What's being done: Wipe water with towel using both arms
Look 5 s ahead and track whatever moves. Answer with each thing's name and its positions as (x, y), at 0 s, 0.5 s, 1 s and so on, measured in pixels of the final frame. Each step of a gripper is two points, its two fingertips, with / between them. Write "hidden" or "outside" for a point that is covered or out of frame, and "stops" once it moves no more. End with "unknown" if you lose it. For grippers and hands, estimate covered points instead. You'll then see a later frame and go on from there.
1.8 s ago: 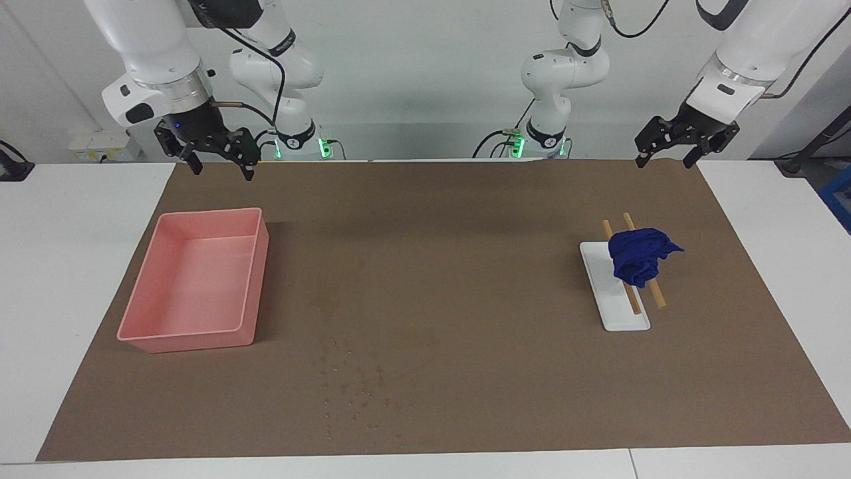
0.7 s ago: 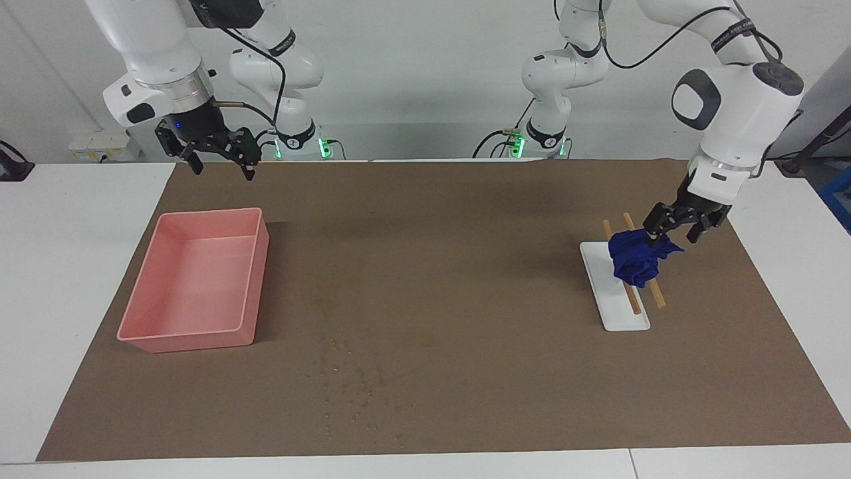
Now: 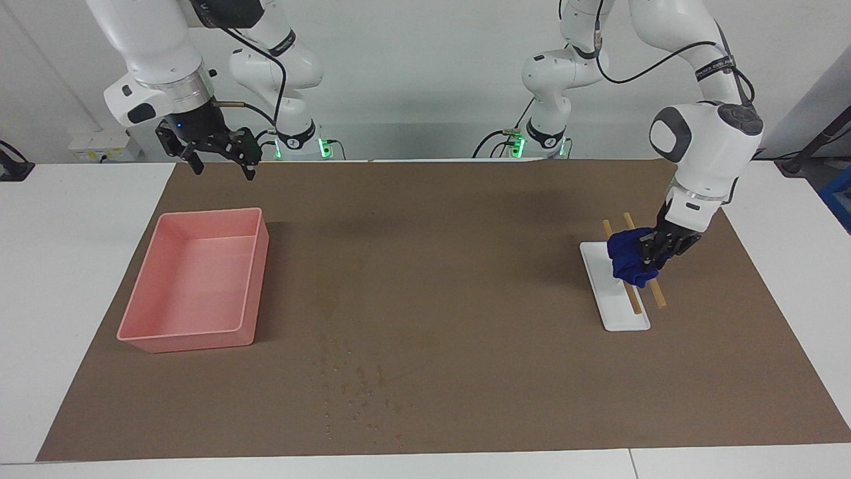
blue towel: (636, 257) (633, 255) (615, 232) (573, 227) (534, 234) (483, 221) (453, 208) (448, 204) (446, 205) (433, 208) (395, 217)
robot's left gripper: (647, 269)/(660, 267) (651, 263)/(656, 263) (644, 233)/(648, 232) (588, 224)/(589, 221) (546, 231)/(545, 227) (508, 219)/(506, 216) (455, 198)/(454, 194) (448, 186)/(447, 183) (450, 183)/(448, 180) (453, 186)/(448, 172) (500, 207)/(504, 187)
robot's right gripper: (202, 171)/(250, 176) (202, 171)/(250, 177) (203, 171)/(252, 177) (220, 170)/(267, 175) (296, 167)/(333, 175) (383, 177)/(407, 189) (429, 197)/(454, 208) (438, 194)/(465, 204) (445, 203)/(456, 208) (436, 209)/(445, 213) (389, 209)/(398, 214)

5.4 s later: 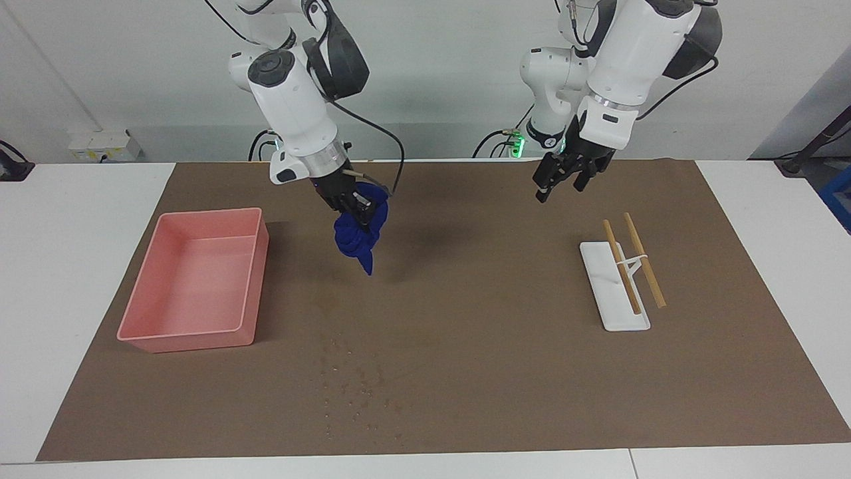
blue towel: (360, 226) (326, 245) (318, 259) (321, 270) (332, 290) (347, 327) (353, 353) (354, 370) (346, 361) (338, 323) (339, 269)
robot's left gripper: (539, 201)/(573, 190) (614, 189)/(659, 185) (627, 180)/(673, 178) (619, 182)/(665, 182) (628, 173)/(673, 173) stops
robot's right gripper: (356, 225)/(366, 229) (326, 245)/(335, 249) (311, 267)/(320, 271) (314, 274)/(323, 277) (330, 295)/(340, 297) (342, 332)/(353, 334) (353, 368)/(364, 369) (354, 382)/(365, 382) (331, 378)/(342, 379) (324, 318)/(335, 319) (327, 264)/(337, 264)

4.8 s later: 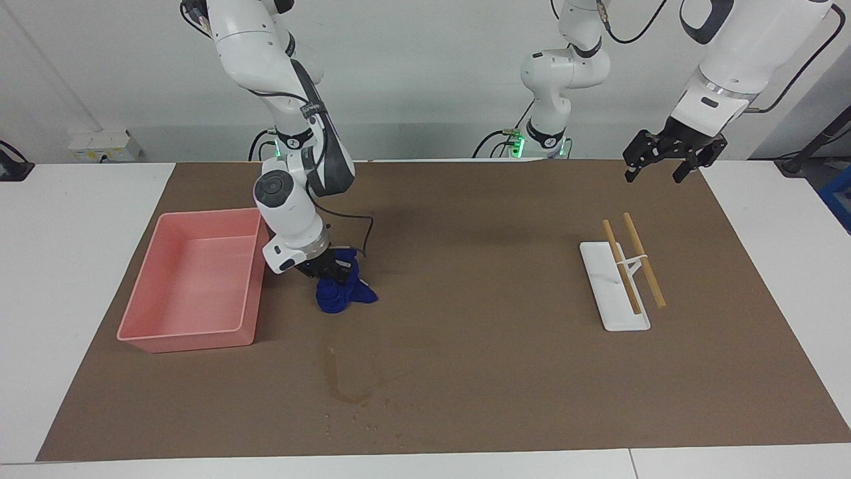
blue towel: (342, 285) (333, 240) (279, 223) (234, 212) (227, 227) (229, 241) (231, 249) stops
robot's right gripper: (329, 284)/(340, 285) (320, 239)/(331, 239) (285, 211)/(297, 212) (218, 207)/(231, 208) (212, 239)/(224, 240) (218, 246)/(236, 247) (189, 227)/(229, 229) (184, 199)/(232, 204) (202, 177)/(251, 183) (204, 173)/(252, 179) (203, 169)/(251, 176)

